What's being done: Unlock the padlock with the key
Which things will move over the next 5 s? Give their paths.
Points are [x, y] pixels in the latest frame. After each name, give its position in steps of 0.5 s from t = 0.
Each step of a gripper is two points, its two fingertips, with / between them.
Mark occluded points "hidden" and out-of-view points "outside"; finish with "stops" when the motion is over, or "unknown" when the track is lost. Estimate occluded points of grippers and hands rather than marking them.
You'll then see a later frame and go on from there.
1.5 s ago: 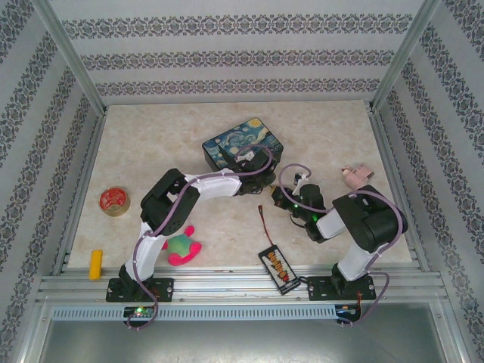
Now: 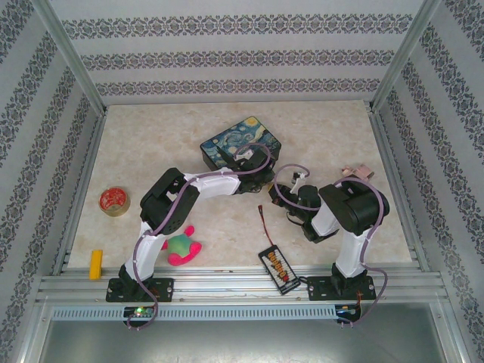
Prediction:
robot's right gripper: [270, 186]/[270, 186] [271, 185]/[271, 185] [272, 185]/[274, 186] [277, 190]/[280, 193] [273, 184]/[276, 186] [272, 184]/[274, 185] [271, 186]/[271, 186] stops

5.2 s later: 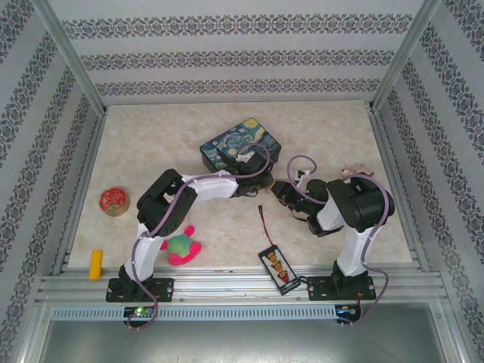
robot's left gripper: [261, 181]/[267, 179] [261, 183]/[267, 180] [261, 182]/[267, 180] [257, 185]/[267, 181] [251, 182]/[268, 178] [256, 177]/[267, 175] [252, 181]/[263, 177] [255, 180]/[262, 176] [259, 176]/[264, 173] stops

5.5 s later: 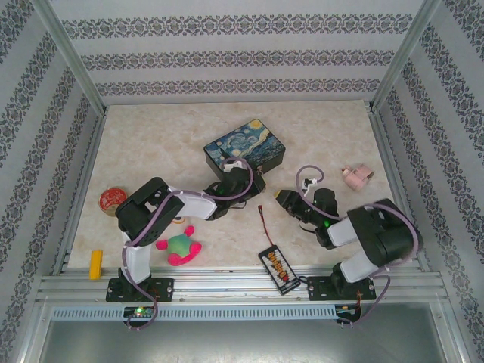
robot's left gripper: [261, 182]/[263, 181] [266, 181]/[267, 180] [266, 182]/[268, 180] [267, 181]/[268, 180] [266, 180]/[267, 179] [267, 179]/[268, 177] [264, 181]/[272, 174] [260, 179]/[269, 171] [264, 173]/[271, 167] [259, 178]/[269, 169] [256, 180]/[271, 168]
robot's right gripper: [275, 194]/[278, 197] [278, 198]/[284, 198] [271, 199]/[278, 196] [265, 195]/[272, 192] [267, 190]/[268, 189] stops

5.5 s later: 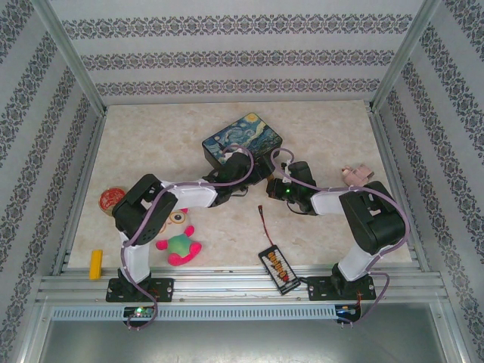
robot's left gripper: [254, 176]/[271, 165] [249, 169]/[269, 162] [226, 161]/[250, 155] [198, 156]/[224, 150] [188, 160]/[213, 153] [189, 162]/[215, 156] [192, 157]/[218, 151] [200, 162]/[226, 157] [207, 164]/[233, 160] stops
robot's right gripper: [268, 187]/[268, 187] [267, 187]/[268, 187] [270, 185]/[273, 187] [271, 179]/[280, 181] [262, 180]/[276, 180] [260, 181]/[274, 180] [264, 181]/[273, 180] [266, 181]/[271, 180] [265, 180]/[270, 180] [264, 178]/[269, 179] [262, 178]/[266, 179]

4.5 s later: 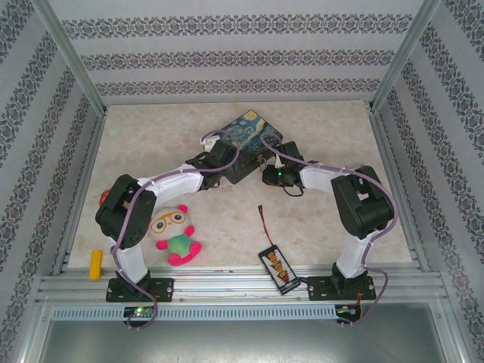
robot's left gripper: [208, 166]/[233, 161] [208, 166]/[233, 161] [217, 172]/[243, 167] [218, 173]/[243, 168] [218, 174]/[243, 168] [218, 174]/[243, 168] [218, 174]/[242, 168] [218, 174]/[242, 168] [217, 174]/[242, 168] [216, 174]/[241, 168] [217, 173]/[238, 167]

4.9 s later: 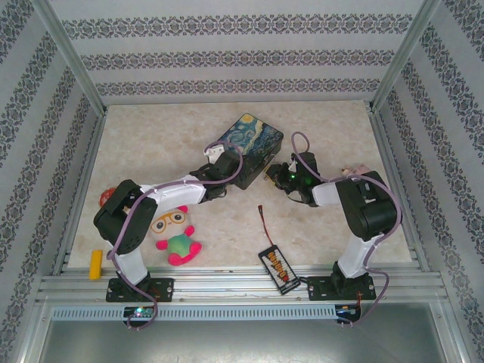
Starry Night painted box: [246, 150] [252, 152] [258, 154] [261, 154] [261, 154] [261, 154] [258, 154] [250, 149] stops
small brass padlock with key: [269, 172] [272, 176] [274, 179] [275, 180] [276, 180] [279, 177] [281, 178] [293, 178] [302, 176] [308, 180] [309, 188]
robot's left gripper: [216, 174]/[239, 167] [216, 171]/[235, 165] [213, 171]/[236, 164] [218, 171]/[242, 165] [221, 172]/[241, 166] [220, 173]/[240, 166] [217, 170]/[235, 164] [206, 161]/[222, 155] [197, 155]/[217, 148] [205, 156]/[227, 148] [203, 162]/[225, 153]
robot's right gripper: [267, 172]/[268, 174] [269, 179]/[270, 182] [272, 180]/[274, 183] [273, 181]/[275, 184] [274, 179]/[276, 182] [276, 175]/[277, 178] [279, 175]/[281, 178] [288, 178]/[289, 181] [298, 181]/[301, 183] [305, 185]/[310, 186] [306, 190]/[311, 190]

